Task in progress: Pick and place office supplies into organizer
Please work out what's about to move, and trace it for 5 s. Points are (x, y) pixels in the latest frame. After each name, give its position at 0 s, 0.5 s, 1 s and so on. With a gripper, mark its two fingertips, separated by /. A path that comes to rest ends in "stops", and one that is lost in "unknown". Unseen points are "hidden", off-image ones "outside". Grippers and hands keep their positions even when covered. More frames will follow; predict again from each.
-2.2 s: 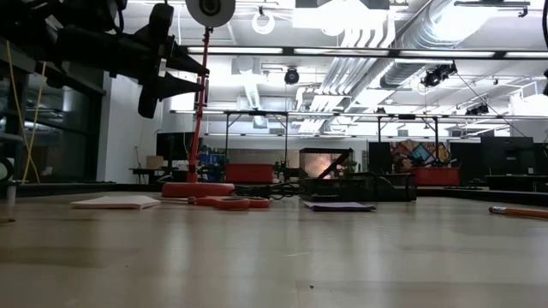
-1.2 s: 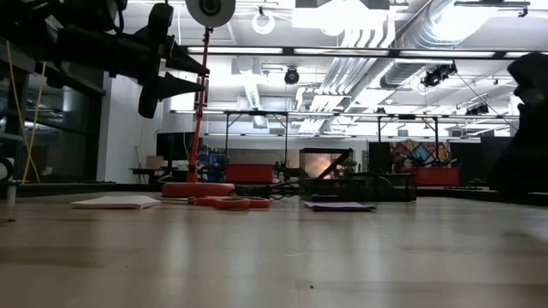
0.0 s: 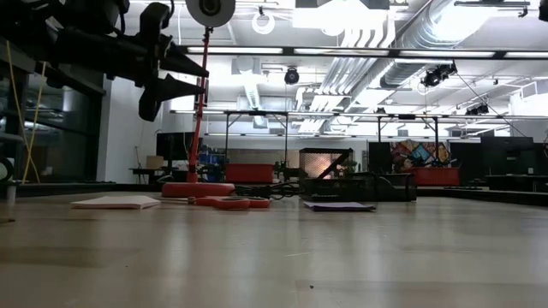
black pen: hidden hidden hidden hidden hidden (514, 223) (457, 219) (405, 210) (352, 194) (287, 158) (237, 104)
robot's left gripper: (206, 89)/(209, 76) (207, 87)/(209, 72) (207, 86)/(208, 70) (207, 86)/(208, 71) (207, 86)/(208, 71) (207, 86)/(208, 71) (207, 86)/(208, 71) (206, 85)/(208, 69) (206, 83)/(206, 66) (194, 94)/(192, 76) (183, 98)/(183, 70)
robot's right gripper: outside outside outside outside outside outside (417, 221)/(421, 223) (392, 214)/(395, 215) (341, 196)/(345, 198) (280, 156)/(281, 157) (240, 96)/(241, 97)

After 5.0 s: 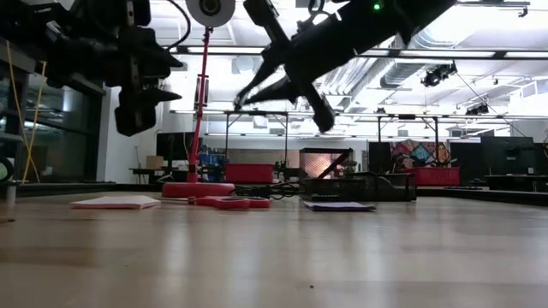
black pen: (237, 104) (229, 78) (231, 79) (231, 78) (230, 77) (234, 116) (241, 183) (248, 197) (255, 197) stops
robot's left gripper: (183, 98)/(183, 70) (194, 95)/(195, 66) (204, 89)/(204, 63) (224, 86)/(225, 61) (230, 97)/(232, 73) (231, 86)/(232, 83) (224, 93)/(224, 93) (224, 78)/(224, 78) (215, 74)/(215, 74) (234, 68)/(230, 50) (248, 53)/(246, 28)
robot's right gripper: (240, 96)/(241, 97) (234, 71)/(235, 72) (236, 73)/(236, 75) (236, 72)/(236, 73) (236, 70)/(236, 71) (233, 69)/(234, 71) (220, 58)/(224, 68) (222, 60)/(226, 70) (244, 132)/(251, 140) (270, 162)/(274, 166) (275, 165)/(278, 167)

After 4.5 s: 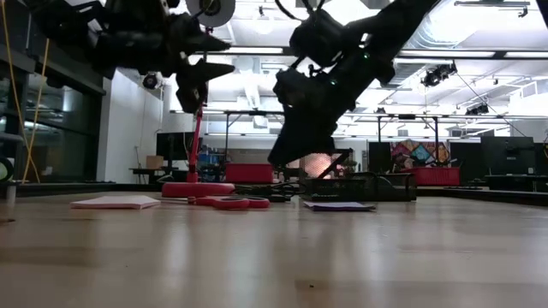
black pen: (257, 198) (257, 198) (257, 198) (257, 198) (255, 197) (249, 194) (239, 177) (233, 146) (258, 135) (249, 109) (244, 101)
robot's left gripper: (234, 68)/(230, 50) (248, 53)/(246, 28) (253, 31)/(251, 8) (252, 28)/(249, 4) (252, 28)/(248, 3) (252, 27)/(248, 3) (252, 28)/(248, 4) (232, 32)/(223, 8) (215, 93)/(211, 73) (212, 117)/(212, 99) (213, 109)/(208, 87)
robot's right gripper: (270, 162)/(274, 166) (275, 165)/(278, 167) (281, 181)/(284, 184) (279, 189)/(283, 191) (272, 199)/(277, 200) (271, 202)/(271, 202) (255, 175)/(255, 175) (262, 143)/(262, 144) (291, 128)/(291, 128) (278, 99)/(278, 100) (273, 96)/(273, 96)

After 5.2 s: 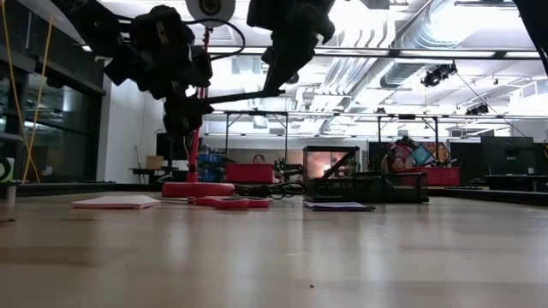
black pen: (240, 97) (240, 95) (242, 92) (246, 83) (241, 59) (225, 31) (221, 23) (220, 22) (219, 22) (220, 22) (230, 22)
robot's left gripper: (213, 110)/(209, 89) (210, 103)/(209, 100) (212, 102)/(211, 100) (236, 89)/(236, 87) (241, 63)/(241, 61) (217, 52)/(217, 50) (217, 39)/(217, 37) (217, 40)/(217, 39) (217, 41)/(217, 39) (217, 40)/(217, 38) (212, 48)/(213, 37)
robot's right gripper: (268, 94)/(268, 94) (268, 93)/(268, 93) (269, 85)/(269, 89) (268, 35)/(270, 44) outside outside/(289, 4) (268, 1)/(273, 22) (237, 1)/(241, 22) outside/(227, 17) (225, 3)/(225, 5) (233, 10)/(233, 11)

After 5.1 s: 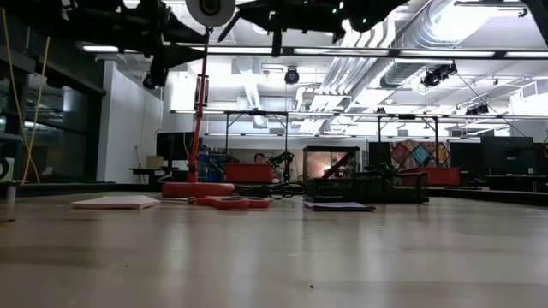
black pen: (232, 22) (260, 59) (294, 85) (320, 113) (326, 137) (321, 153) (327, 160) (332, 161) stops
robot's left gripper: (207, 52)/(208, 40) (171, 62)/(175, 54) (171, 63)/(175, 55) (172, 63)/(176, 54) (172, 63)/(176, 54) (172, 63)/(176, 53) (172, 62)/(176, 53) (181, 74)/(183, 66) (190, 98)/(189, 91) (218, 117)/(215, 109) (237, 150)/(233, 147)
robot's right gripper: (237, 6)/(237, 6) (255, 37)/(255, 37) (301, 54)/(301, 54) (315, 88)/(316, 88) (321, 115)/(321, 115) (307, 119)/(312, 123) (297, 66)/(301, 75) (307, 64)/(310, 75) (308, 69)/(312, 79) (308, 69)/(312, 79) (314, 43)/(317, 55)

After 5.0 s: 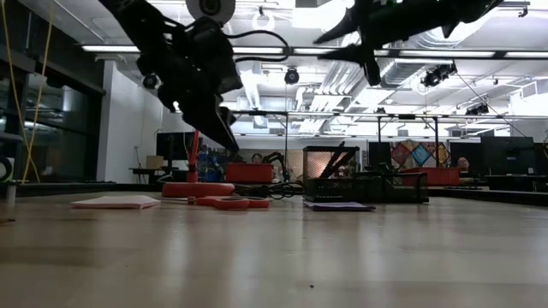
red-handled scissors: (218, 202) (218, 202) (218, 202) (218, 202) (219, 202) (221, 196) (238, 169) (274, 117) (274, 78) (268, 64) (260, 56)
robot's left gripper: (237, 150)/(233, 147) (261, 158)/(254, 161) (263, 170)/(255, 175) (255, 190)/(245, 196) (253, 203)/(245, 207) (258, 196)/(257, 196) (273, 168)/(273, 168) (309, 113)/(309, 113) (303, 62)/(303, 62) (291, 46)/(291, 46) (271, 41)/(271, 41)
robot's right gripper: (314, 43)/(317, 55) outside/(341, 1) outside/(343, 8) outside/(344, 10) (343, 1)/(344, 14) (343, 7)/(345, 20) (345, 12)/(347, 25) outside (385, 11)/(388, 22) outside/(362, 12) (352, 2)/(354, 15)

